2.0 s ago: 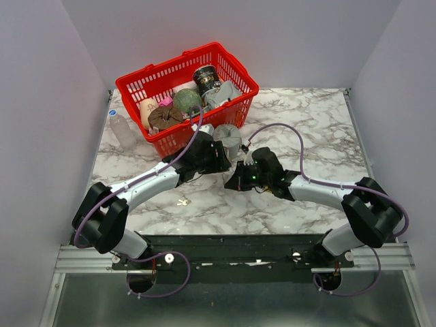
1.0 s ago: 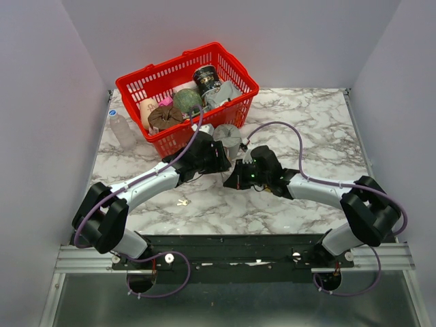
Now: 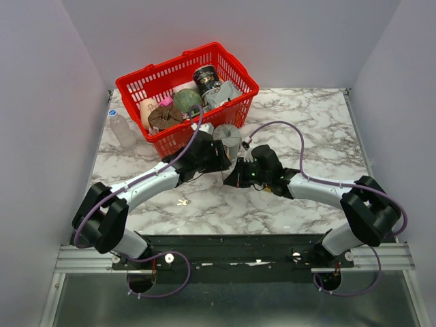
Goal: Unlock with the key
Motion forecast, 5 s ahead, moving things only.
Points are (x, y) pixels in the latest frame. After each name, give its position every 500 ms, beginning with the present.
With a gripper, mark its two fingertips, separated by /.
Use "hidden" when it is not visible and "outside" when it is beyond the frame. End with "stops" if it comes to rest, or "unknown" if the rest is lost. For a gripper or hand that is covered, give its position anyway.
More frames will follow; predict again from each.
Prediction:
brass padlock: (225, 153) (224, 151) (224, 149) (222, 147) (221, 146) (224, 145) (225, 145) (231, 140) (234, 138) (236, 137) (235, 142)
robot's left gripper: (216, 165)/(230, 163) (216, 163)/(230, 161) (214, 161)/(228, 159) (212, 159)/(227, 157) (212, 158)/(227, 155) (215, 158)/(229, 155) (215, 156)/(230, 154) (227, 150)/(240, 149) (230, 149)/(243, 149) (232, 148)/(244, 149) (231, 151)/(244, 153)
robot's right gripper: (225, 181)/(225, 181) (224, 179)/(224, 179) (223, 176)/(223, 176) (221, 174)/(221, 174) (220, 172)/(220, 172) (221, 167)/(221, 167) (222, 165)/(222, 165) (233, 160)/(233, 160) (235, 161)/(235, 161) (237, 161)/(237, 161) (239, 163)/(240, 161)

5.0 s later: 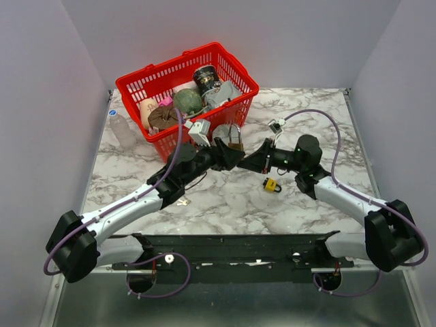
brass padlock: (235, 141) (236, 160) (237, 176) (236, 179) (236, 180) (234, 179) (230, 174) (230, 171) (228, 172) (229, 188) (231, 191)
robot's left gripper: (232, 150)/(244, 152) (222, 160)/(235, 164) (233, 178)/(236, 188) (233, 179)/(235, 190) (232, 182)/(234, 192) (229, 179)/(233, 190) (224, 170)/(231, 183) (219, 166)/(230, 179) (217, 170)/(230, 181) (214, 188)/(227, 197) (219, 193)/(233, 199)
robot's right gripper: (238, 163)/(239, 162) (252, 162)/(260, 151) (237, 164)/(241, 146) (237, 176)/(240, 159) (239, 179)/(240, 166) (239, 178)/(241, 165) (238, 169)/(244, 160) (238, 164)/(248, 159) (237, 165)/(247, 162) (260, 157)/(276, 156) (265, 158)/(282, 157)

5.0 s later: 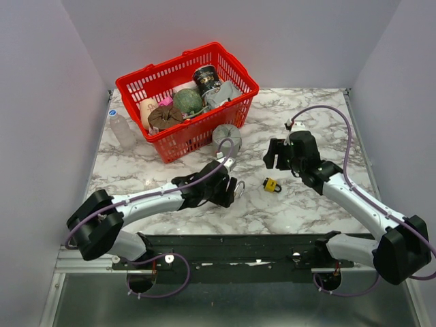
brass padlock: (232, 191) (221, 186) (212, 182) (208, 181) stops
robot's left gripper: (219, 193)/(233, 199) (210, 193)/(224, 197) (197, 184)/(212, 184) (197, 183)/(213, 184) (199, 169)/(221, 173) (196, 147)/(217, 154) (190, 155)/(211, 162) stops
robot's right gripper: (265, 158)/(282, 157) (267, 158)/(283, 157) (267, 158)/(284, 158) (267, 159)/(286, 158) (263, 170)/(281, 169) (262, 179)/(280, 180) (256, 181)/(272, 183) (248, 176)/(265, 175) (259, 182)/(277, 181) (258, 186)/(274, 185) (260, 188)/(271, 186)

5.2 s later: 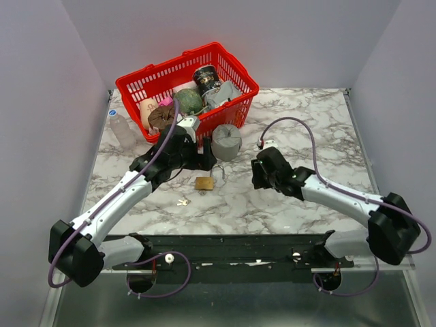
yellow padlock: hidden (246, 167) (245, 166) (245, 167) hidden hidden (214, 158) stops
robot's left gripper: (195, 157)/(216, 160) (214, 159)/(229, 155) (227, 166)/(242, 163) (222, 158)/(238, 156) (238, 170)/(251, 169) (247, 173)/(249, 173) (218, 155)/(221, 155) (212, 156)/(215, 156) stops
robot's right gripper: (254, 180)/(265, 177) (242, 173)/(252, 167) (241, 174)/(251, 167) (239, 175)/(249, 168) (239, 177)/(248, 170) (240, 178)/(250, 171) (234, 164)/(251, 153) (226, 163)/(236, 159) (219, 166)/(228, 163) (217, 168)/(226, 165) (216, 167)/(224, 165)

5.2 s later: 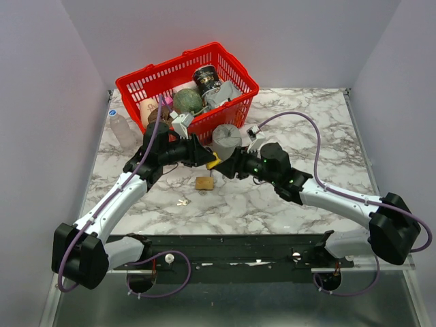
yellow padlock: (212, 159) (210, 159) (210, 159) (211, 159) (213, 160) (213, 160) (213, 160) (211, 159) (210, 157) (208, 155) (203, 155)
robot's left gripper: (212, 155)/(215, 156) (210, 155)/(214, 156) (210, 155)/(213, 156) (210, 154)/(213, 155) (213, 155)/(216, 156) (214, 155)/(216, 157) (213, 156)/(216, 157) (212, 154)/(215, 155) (211, 153)/(214, 154) (210, 150)/(213, 151) (198, 152)/(202, 152)
robot's right gripper: (215, 167)/(224, 165) (214, 166)/(222, 165) (214, 171)/(222, 172) (221, 178)/(232, 177) (225, 169)/(238, 166) (221, 166)/(233, 163) (214, 174)/(225, 169) (204, 178)/(215, 172) (200, 168)/(211, 165) (201, 159)/(212, 157) (210, 165)/(222, 158)

